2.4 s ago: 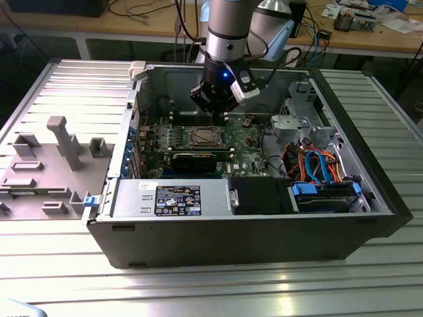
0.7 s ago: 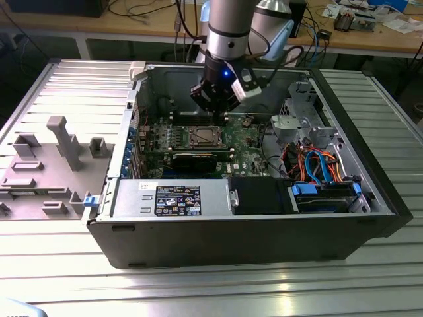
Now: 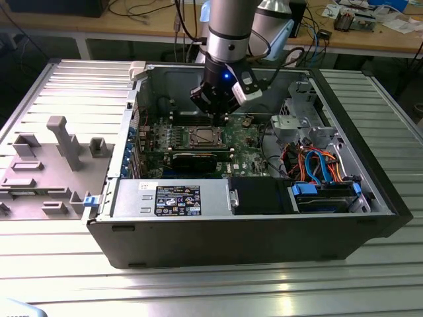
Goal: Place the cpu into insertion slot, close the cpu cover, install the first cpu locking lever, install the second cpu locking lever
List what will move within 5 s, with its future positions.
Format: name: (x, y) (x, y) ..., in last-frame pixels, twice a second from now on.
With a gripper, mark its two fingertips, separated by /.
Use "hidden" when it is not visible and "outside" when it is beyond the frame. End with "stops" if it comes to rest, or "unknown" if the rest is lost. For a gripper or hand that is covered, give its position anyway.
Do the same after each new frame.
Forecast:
gripper: (215, 126)/(215, 126) (215, 132)/(215, 132) (214, 135)/(214, 135) (209, 137)/(209, 137) (204, 139)/(203, 139) (196, 141)/(196, 141) (193, 144)/(193, 144) (189, 147)/(189, 147) stops

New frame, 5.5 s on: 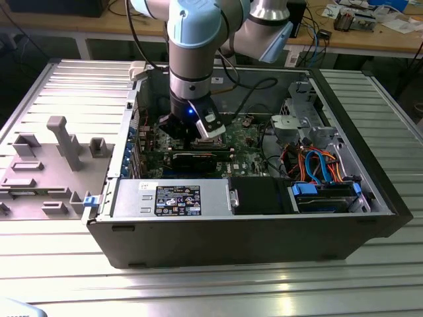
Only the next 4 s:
metal cpu locking lever: (203, 138) (203, 138) (204, 137) (209, 136) (214, 135) (216, 135) stops
gripper: (188, 148)/(187, 148) (188, 146)/(187, 146) (190, 143)/(190, 143) (201, 142)/(200, 142) (211, 141)/(211, 141) (216, 137)/(216, 137) (215, 133)/(215, 133) (216, 127)/(215, 127) (216, 124)/(216, 124)

